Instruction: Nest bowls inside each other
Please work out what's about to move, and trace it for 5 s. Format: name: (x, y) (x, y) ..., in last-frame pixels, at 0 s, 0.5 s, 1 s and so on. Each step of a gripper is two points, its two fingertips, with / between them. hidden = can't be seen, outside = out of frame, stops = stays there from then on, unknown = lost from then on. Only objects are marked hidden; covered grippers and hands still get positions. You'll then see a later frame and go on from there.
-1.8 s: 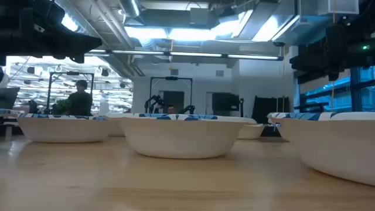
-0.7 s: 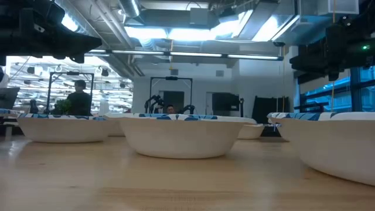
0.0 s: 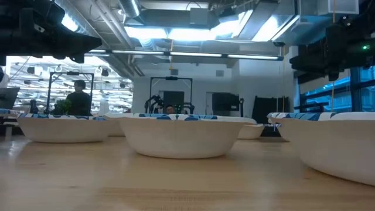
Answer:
robot's right gripper: (289, 62)/(291, 66) (289, 59)/(291, 63) (289, 54)/(291, 58) (290, 49)/(293, 53) (297, 43)/(300, 45) (297, 42)/(301, 46) (301, 42)/(305, 45) (321, 39)/(325, 44) (314, 54)/(316, 57) (295, 60)/(299, 63) (284, 72)/(287, 77)

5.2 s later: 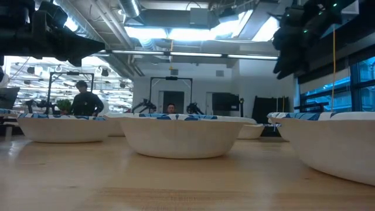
white paper bowl with blue patterned rim: (243, 131) (243, 131) (243, 131) (243, 131) (243, 131) (243, 131) (243, 131) (243, 131) (242, 130) (235, 124) (220, 108)
robot's right gripper: (273, 73)/(276, 78) (258, 99)/(263, 102) (257, 110)/(261, 112) (254, 114)/(258, 116) (252, 114)/(258, 116) (255, 115)/(262, 117) (260, 121)/(267, 122) (256, 120)/(264, 122) (250, 130)/(257, 132) (251, 129)/(251, 129) (240, 109)/(240, 109)

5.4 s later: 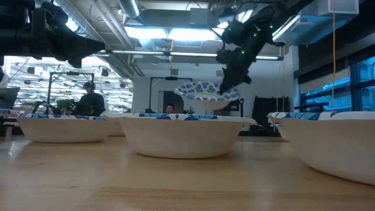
white paper bowl with blue patterned rim: (207, 96) (186, 87) (177, 103) (181, 115) hidden hidden hidden hidden hidden hidden hidden
robot's right gripper: (220, 92)/(220, 92) (202, 89)/(202, 89) (192, 106)/(192, 106) (199, 115)/(199, 115) (207, 119)/(209, 121) (202, 111)/(206, 116) (218, 89)/(221, 92) (255, 87)/(261, 90) (289, 108)/(298, 109) (307, 116)/(316, 115) (316, 118)/(325, 117)

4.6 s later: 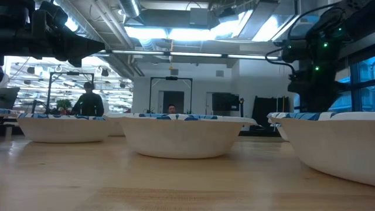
white paper bowl with blue patterned rim: (300, 132) (300, 132) (300, 132) (300, 132) (298, 132) (291, 130) (272, 109) (244, 92) (215, 85) (195, 86) (194, 99)
robot's right gripper: (309, 117)/(318, 116) (320, 119)/(330, 118) (327, 121)/(337, 120) (333, 129)/(342, 127) (330, 133)/(337, 131) (327, 132)/(327, 132) (295, 107)/(295, 107) (257, 76)/(257, 76) (228, 87)/(228, 87) (210, 97)/(210, 97) (212, 108)/(212, 108)

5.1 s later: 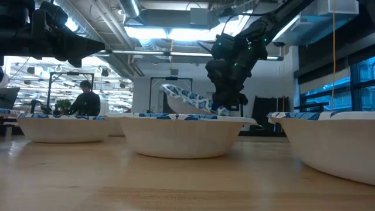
white paper bowl with blue patterned rim: (195, 102) (200, 109) (204, 113) hidden hidden hidden hidden hidden hidden hidden hidden
robot's left gripper: (104, 47)/(104, 47) (104, 47)/(104, 47) (104, 47)/(104, 47) (104, 47)/(104, 47) (106, 48)/(106, 48) (106, 51)/(106, 51) (106, 52)/(106, 52) (106, 55)/(106, 53) stops
robot's right gripper: (214, 110)/(214, 110) (223, 115)/(223, 115) (222, 114)/(224, 116) (205, 94)/(208, 98) (204, 50)/(206, 54) (226, 42)/(228, 48) (252, 37)/(252, 44) (253, 38)/(253, 45) (260, 44)/(260, 52) (297, 51)/(297, 60) (333, 77)/(332, 87)

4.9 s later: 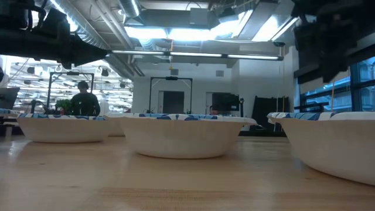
white paper bowl with blue patterned rim: hidden hidden hidden hidden hidden (272, 93) (242, 96) (205, 101) (204, 113) (210, 124) (210, 124)
robot's right gripper: (327, 73)/(326, 81) (343, 95)/(341, 107) (356, 125)/(358, 131) (355, 126)/(357, 129) (341, 122)/(341, 122) (298, 91)/(298, 91) (247, 71)/(247, 71) (219, 89)/(219, 89) (226, 99)/(226, 100) (223, 96)/(227, 102) (231, 59)/(234, 65)

